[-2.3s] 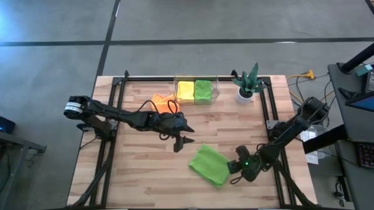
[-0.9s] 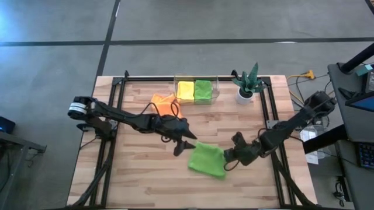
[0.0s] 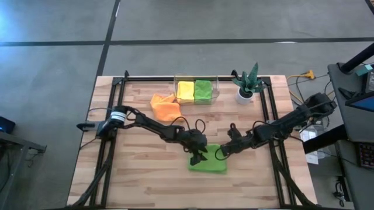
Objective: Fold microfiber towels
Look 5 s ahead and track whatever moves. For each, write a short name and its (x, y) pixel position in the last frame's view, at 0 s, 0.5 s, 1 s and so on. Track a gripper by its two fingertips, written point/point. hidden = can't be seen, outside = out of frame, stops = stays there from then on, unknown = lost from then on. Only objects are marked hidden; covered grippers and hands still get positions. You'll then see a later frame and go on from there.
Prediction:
green microfiber towel: (208, 158) (208, 158) (208, 158) (208, 157) (207, 158) (205, 157) (204, 156) (203, 155) (204, 153) (205, 150) (203, 148)
robot's left gripper: (207, 152)/(207, 160) (207, 151)/(207, 158) (207, 151)/(207, 158) (208, 150)/(208, 157) (211, 149)/(210, 155) (206, 157)/(206, 158) (204, 158)/(204, 159) (205, 157)/(205, 157) (206, 148)/(206, 148) (207, 139)/(207, 140) (203, 143)/(203, 143)
robot's right gripper: (224, 150)/(224, 150) (225, 152)/(229, 151) (220, 154)/(224, 152) (223, 153)/(223, 153) (220, 153)/(220, 153) (217, 152)/(217, 152) (214, 151)/(214, 151) (212, 151)/(212, 151) (212, 151)/(212, 151) (214, 151)/(214, 151) (212, 145)/(212, 145)

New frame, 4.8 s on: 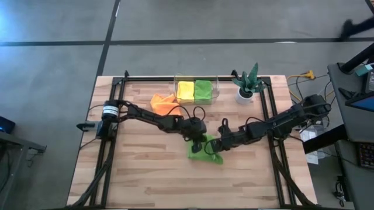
green microfiber towel: (205, 149) (202, 147) (202, 146) (200, 144) (186, 145) (181, 146) (175, 147) (169, 148) stops
robot's left gripper: (206, 140)/(207, 140) (196, 146)/(196, 146) (196, 149)/(196, 149) (193, 143)/(193, 143) (172, 141)/(172, 141) (166, 145)/(167, 145) (164, 144)/(164, 144) (156, 137)/(156, 137) stops
robot's right gripper: (213, 148)/(213, 148) (210, 142)/(210, 142) (208, 137)/(208, 137) (205, 136)/(205, 136) (190, 139)/(190, 139) (171, 140)/(171, 140) (165, 142)/(165, 142) (165, 143)/(165, 143) (164, 144)/(165, 143) (159, 144)/(162, 142) (159, 144)/(162, 143)

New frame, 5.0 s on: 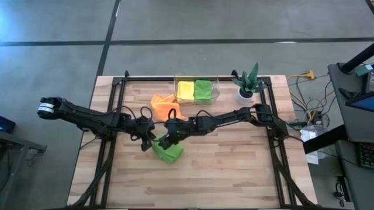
green microfiber towel: (167, 149) (167, 148) (170, 148) (176, 147) (187, 146) stops
robot's left gripper: (156, 137)/(156, 137) (157, 141)/(157, 141) (159, 146)/(159, 146) (161, 143)/(161, 143) (164, 140)/(164, 140) (174, 145)/(174, 145) (176, 147)/(176, 147) stops
robot's right gripper: (159, 144)/(162, 143) (167, 156)/(169, 153) (172, 156)/(174, 152) (182, 156)/(184, 150) (197, 150)/(198, 144) (207, 144)/(211, 143) (202, 144)/(208, 144) (196, 143)/(203, 143) (197, 140)/(201, 135) (200, 145)/(202, 140) (199, 146)/(201, 142)

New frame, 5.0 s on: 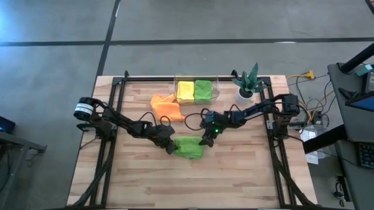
green microfiber towel: (189, 147) (188, 147) (185, 145) (191, 124) (192, 89) (202, 83) (196, 83) (189, 84) (191, 86) (195, 85) (198, 81)
robot's left gripper: (177, 148)/(177, 148) (178, 148)/(178, 148) (180, 137)/(180, 137) (168, 122)/(168, 122) (168, 122)/(168, 122) (170, 124)/(170, 124) stops
robot's right gripper: (199, 146)/(201, 142) (200, 144)/(200, 144) (196, 141)/(196, 141) (193, 123)/(193, 123) (198, 90)/(198, 90) (207, 81)/(207, 81) (199, 80)/(199, 80) (187, 78)/(187, 78) (190, 85)/(190, 85) (203, 86)/(203, 86) (201, 78)/(201, 78)

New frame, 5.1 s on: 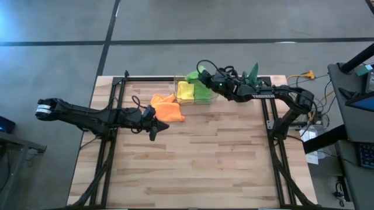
green microfiber towel: (198, 80) (201, 85) (204, 89) (203, 89) (203, 89) (203, 89) (203, 89) (203, 89) (203, 90) (203, 90) (204, 93)
robot's right gripper: (199, 75)/(199, 75) (203, 93)/(203, 93) (208, 96)/(210, 97) (203, 88)/(208, 90) (204, 86)/(206, 81) (205, 87)/(208, 82) (206, 96)/(207, 91) (209, 89)/(210, 83) (206, 92)/(206, 87) (207, 95)/(207, 95) (208, 102)/(208, 102)

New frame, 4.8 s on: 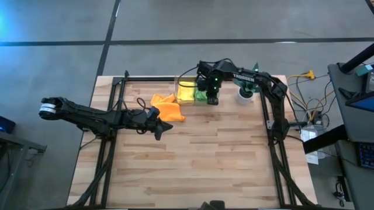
green microfiber towel: (204, 92) (205, 95) (205, 97) (205, 98) (205, 98) stops
folded green towel: (203, 93) (204, 96) (204, 98) (203, 100) (204, 100) stops
robot's left gripper: (173, 126)/(173, 126) (173, 126)/(173, 126) (173, 126)/(173, 126) (173, 127)/(173, 127) (176, 129)/(176, 129) (176, 129)/(176, 129) (176, 129)/(176, 129) (176, 129)/(176, 129) (176, 129)/(176, 129) (173, 127)/(173, 127) (161, 127)/(161, 127)
robot's right gripper: (208, 99)/(208, 99) (207, 105)/(207, 105) (204, 101)/(204, 101) (202, 103)/(202, 103) (200, 108)/(200, 108) (210, 106)/(210, 106) (209, 110)/(209, 110) (209, 114)/(209, 114) (209, 104)/(209, 104) (210, 97)/(210, 97) (214, 118)/(214, 118)

